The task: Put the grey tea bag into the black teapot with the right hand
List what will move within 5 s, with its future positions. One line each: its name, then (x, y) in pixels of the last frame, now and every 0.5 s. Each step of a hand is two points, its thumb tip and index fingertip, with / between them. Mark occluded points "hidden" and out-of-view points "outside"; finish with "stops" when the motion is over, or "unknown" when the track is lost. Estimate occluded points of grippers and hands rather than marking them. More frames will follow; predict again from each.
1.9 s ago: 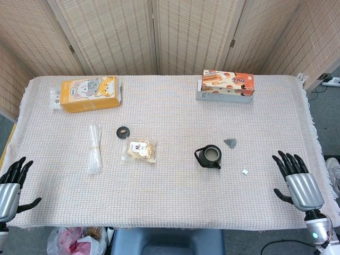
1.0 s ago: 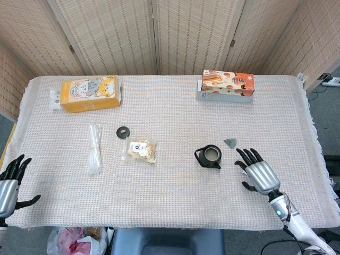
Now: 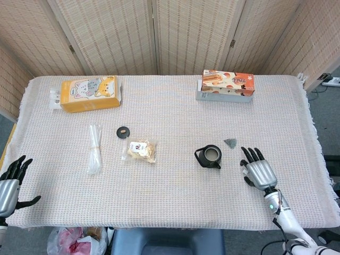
grey tea bag: (231, 143) (231, 143) (231, 143) (231, 143) (231, 143) (231, 143) (231, 143) (231, 143) (230, 145) (229, 158) (217, 168)
right robot hand: (245, 177)/(241, 165) (244, 177)/(241, 166) (244, 176)/(241, 167) (244, 175)/(243, 168) (245, 174)/(244, 170) (245, 173)/(245, 170) (245, 172)/(246, 170) (243, 170)/(244, 168) (239, 162)/(240, 160) (233, 155)/(234, 152) (228, 148)/(229, 146)

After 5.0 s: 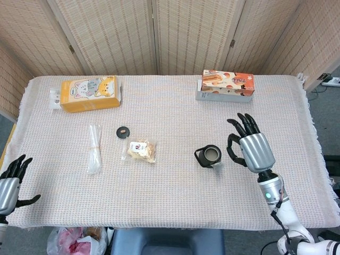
grey tea bag: (217, 168) (210, 158) (209, 158) (209, 158) (210, 151) (211, 149) (211, 153) stops
left robot hand: (40, 196)/(32, 158) (41, 195)/(35, 158) (41, 194)/(34, 157) (40, 193)/(33, 156) (40, 193)/(33, 156) (40, 193)/(33, 156) (41, 194)/(35, 157) stops
right robot hand: (228, 148)/(229, 146) (225, 142)/(227, 140) (222, 141)/(223, 139) (218, 138)/(220, 136) (216, 136)/(218, 134) (218, 139)/(220, 137) (223, 146)/(224, 143) (241, 155)/(241, 150) (247, 172)/(240, 150) (247, 175)/(236, 151) (236, 169)/(223, 153)

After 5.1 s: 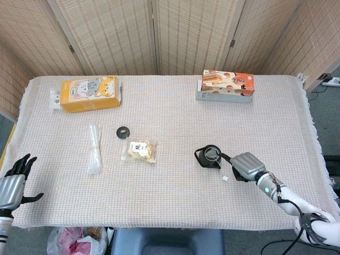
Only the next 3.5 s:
left robot hand: (43, 194)/(37, 157) (44, 193)/(37, 157) (44, 193)/(37, 157) (44, 193)/(37, 157) (43, 194)/(36, 157) (44, 194)/(38, 158) (46, 196)/(40, 159) (48, 199)/(44, 162)
right robot hand: (233, 167)/(219, 154) (229, 167)/(216, 155) (225, 164)/(214, 152) (223, 166)/(212, 154) (222, 165)/(212, 154) (233, 158)/(220, 144) (275, 164)/(262, 141) (296, 181)/(288, 153)

